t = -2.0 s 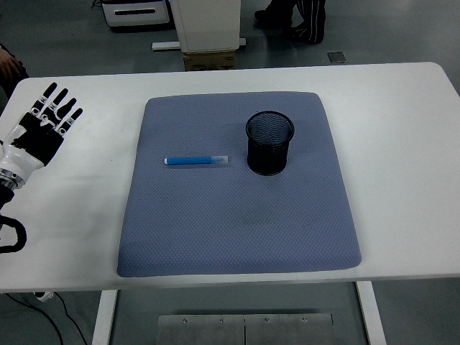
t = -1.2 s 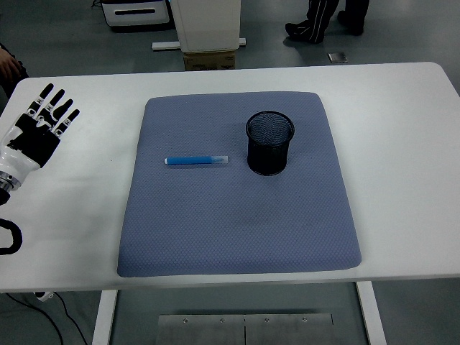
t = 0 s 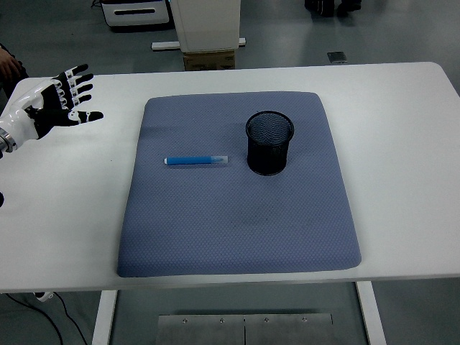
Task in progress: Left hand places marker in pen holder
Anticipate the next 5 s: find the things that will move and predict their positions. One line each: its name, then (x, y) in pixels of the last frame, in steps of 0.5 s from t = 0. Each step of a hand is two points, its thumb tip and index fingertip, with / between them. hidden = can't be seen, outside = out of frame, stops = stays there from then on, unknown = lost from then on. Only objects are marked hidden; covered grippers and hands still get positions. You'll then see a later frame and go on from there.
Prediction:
black and white robot hand: (103, 115)/(91, 97) (100, 98)/(95, 87) (147, 141)/(151, 104) (179, 165)/(210, 111) (185, 178)/(223, 130) (186, 175)/(224, 128) (180, 177)/(221, 136) (177, 184)/(218, 146) (185, 184)/(220, 154) (195, 182)/(224, 160) (202, 180)/(225, 164)

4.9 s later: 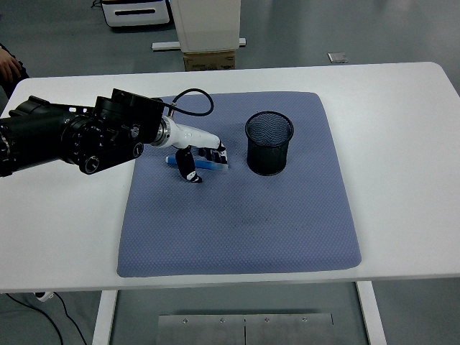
blue marker: (197, 164) (196, 166) (195, 167) (198, 162) (196, 154) (195, 157) (193, 160) (192, 161) (192, 158) (202, 140) (226, 118)
black and white robot hand: (201, 181)/(226, 164) (205, 173)/(222, 167) (207, 174)/(223, 168) (207, 171)/(219, 169) (207, 163)/(215, 165) (205, 167)/(214, 169) (199, 169)/(210, 168) (196, 169)/(209, 167) (196, 166)/(208, 164) (206, 148)/(218, 145) (230, 125)/(244, 119)

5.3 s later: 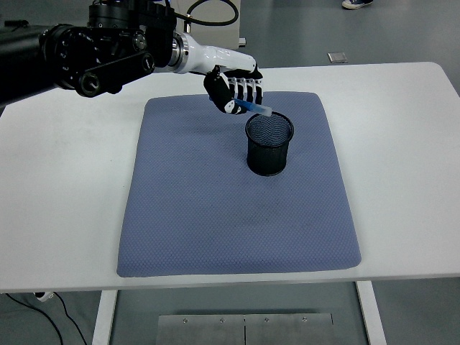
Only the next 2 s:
blue marker: (241, 104) (282, 109) (285, 124) (276, 142) (272, 142)
black and white robot hand: (244, 111)/(259, 103) (287, 114)/(300, 102) (291, 120)/(305, 101) (280, 109)/(297, 63) (225, 80)/(229, 14)

